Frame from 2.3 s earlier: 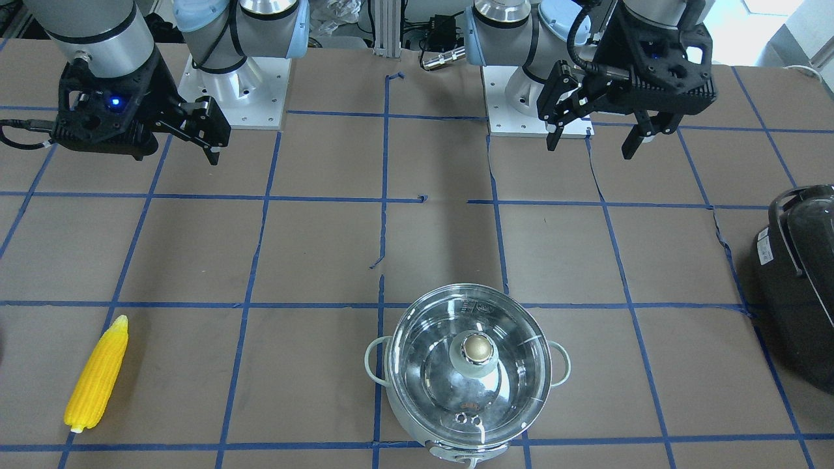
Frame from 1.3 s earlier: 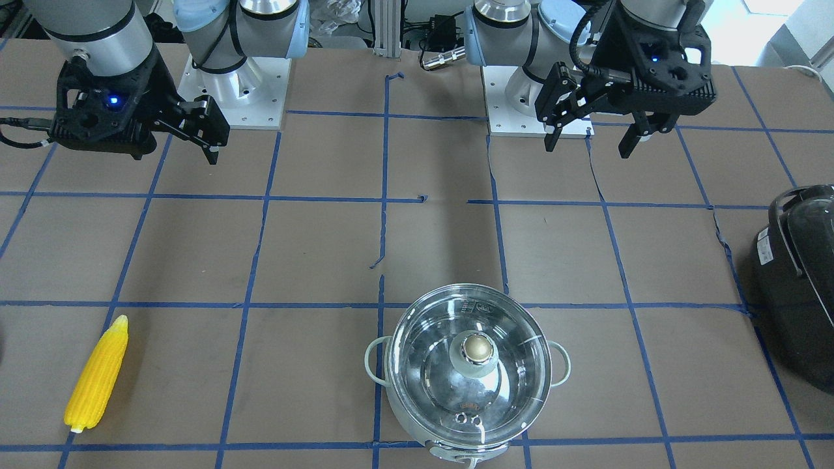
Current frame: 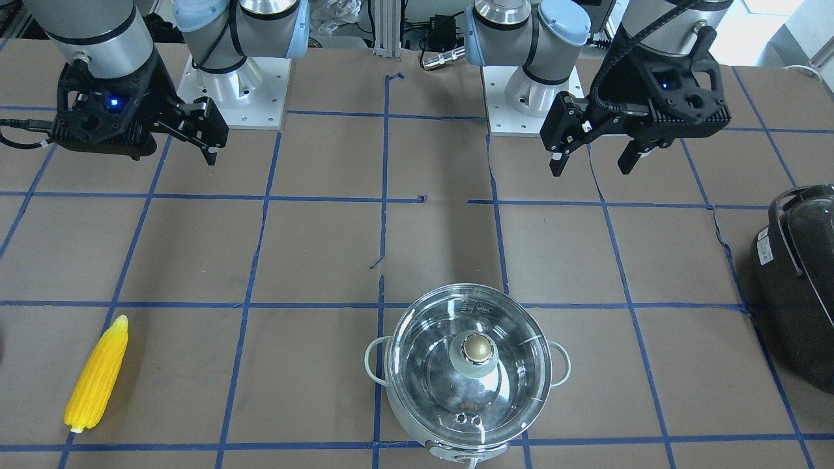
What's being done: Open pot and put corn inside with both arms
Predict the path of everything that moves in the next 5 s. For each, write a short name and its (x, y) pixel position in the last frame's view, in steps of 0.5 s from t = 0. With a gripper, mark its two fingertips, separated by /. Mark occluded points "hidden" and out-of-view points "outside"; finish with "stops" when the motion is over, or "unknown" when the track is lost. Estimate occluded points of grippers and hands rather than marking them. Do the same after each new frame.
yellow corn cob: (98, 373) (98, 373) (98, 373) (98, 373) (98, 373) (98, 373) (98, 373) (98, 373) (98, 373) (98, 373) (117, 374)
glass pot lid: (469, 362) (469, 362) (469, 362) (469, 362) (469, 362) (469, 362) (469, 362) (470, 360) (500, 351) (586, 334) (648, 320)
robot's left gripper: (620, 170)/(555, 173) (616, 192)/(551, 194) (572, 259)/(506, 256) (523, 309)/(461, 305) (505, 341)/(443, 345) (505, 350)/(444, 356) (499, 351)/(447, 356) (488, 350)/(457, 353) (508, 339)/(475, 342) (616, 332)/(582, 337) (687, 304)/(658, 307)
robot's right gripper: (212, 160)/(143, 155) (212, 161)/(143, 156) (214, 163)/(146, 159) (212, 167)/(145, 162) (198, 191)/(132, 184) (150, 244)/(88, 231) (127, 285)/(68, 271) (113, 318)/(58, 303) (111, 353)/(60, 339) (125, 368)/(77, 354) (121, 373)/(82, 363)

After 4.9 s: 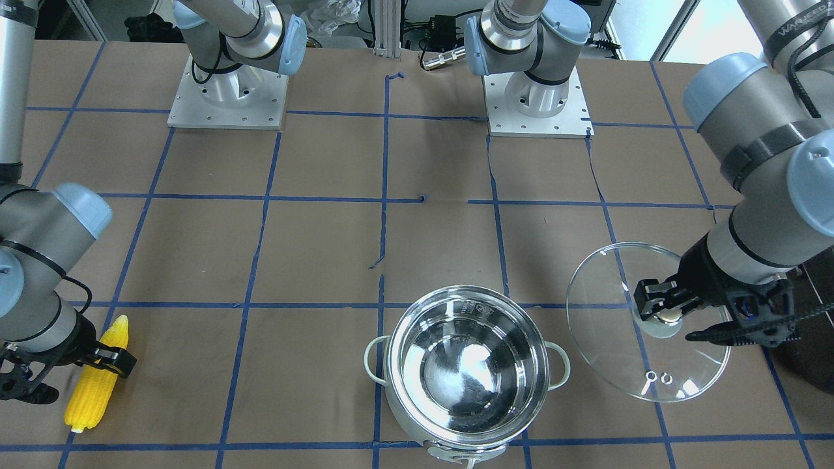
yellow corn cob: (98, 373) (166, 378) (235, 384) (312, 384) (440, 357) (451, 368) stops
glass pot lid: (648, 322) (647, 316) (647, 310) (646, 305) (645, 304) (641, 306) stops
robot's left gripper: (674, 313)/(643, 316) (696, 295)/(670, 297) (675, 298)/(651, 300) (665, 297)/(641, 299) (664, 296)/(641, 298) (663, 296)/(639, 298) (668, 295)/(635, 297) (685, 289)/(639, 293) (680, 259)/(621, 264) (629, 220)/(557, 218) (588, 199)/(521, 193)
robot's right gripper: (126, 371)/(81, 359) (94, 384)/(71, 378) (133, 393)/(106, 388) (326, 356)/(302, 355) (443, 336)/(421, 336) (475, 349)/(454, 349) (492, 350)/(436, 355) (460, 352)/(397, 358) (324, 301)/(259, 298) (252, 236)/(188, 231) (230, 195)/(164, 190)

